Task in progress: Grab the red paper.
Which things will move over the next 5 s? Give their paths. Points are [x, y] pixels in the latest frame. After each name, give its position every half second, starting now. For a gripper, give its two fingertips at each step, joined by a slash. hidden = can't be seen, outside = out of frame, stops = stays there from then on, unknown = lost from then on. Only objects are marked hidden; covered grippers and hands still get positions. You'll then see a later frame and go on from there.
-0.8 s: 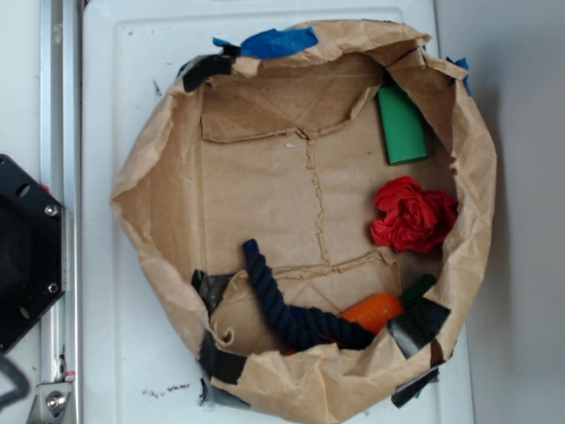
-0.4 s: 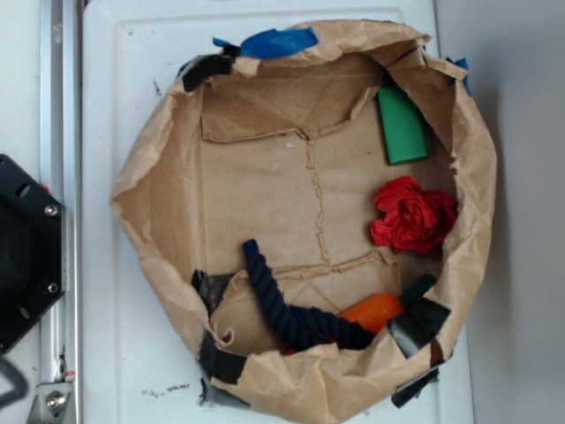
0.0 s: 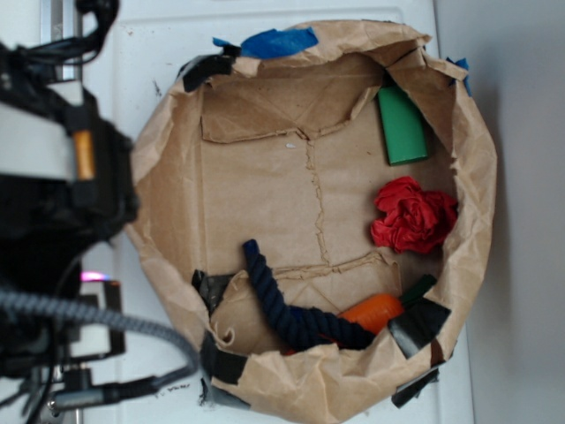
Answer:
black robot gripper: [119, 159]/[119, 247] [254, 170]/[251, 258] [338, 159]/[331, 247] [416, 153]/[405, 240] [402, 165]/[393, 245] [396, 175]/[389, 249] [417, 175]/[409, 246] [423, 175]/[415, 244] [422, 175]/[415, 238] [420, 179]/[415, 236] [418, 188]/[413, 237]

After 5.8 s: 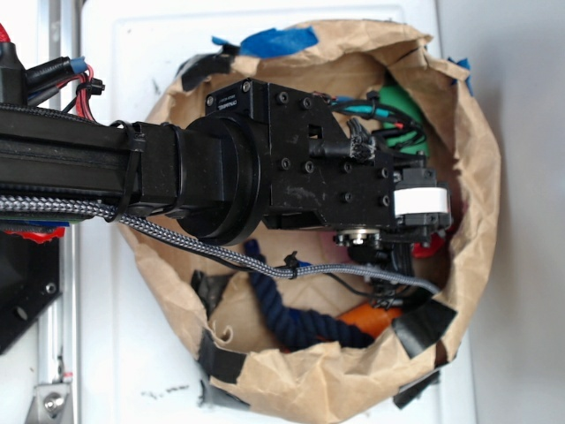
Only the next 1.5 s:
crumpled red paper: [415, 223] [414, 237] [416, 240] [414, 234]
black robot gripper: [413, 202]/[410, 238] [407, 218]/[404, 241] [409, 216]/[406, 239] [406, 204]/[403, 231]

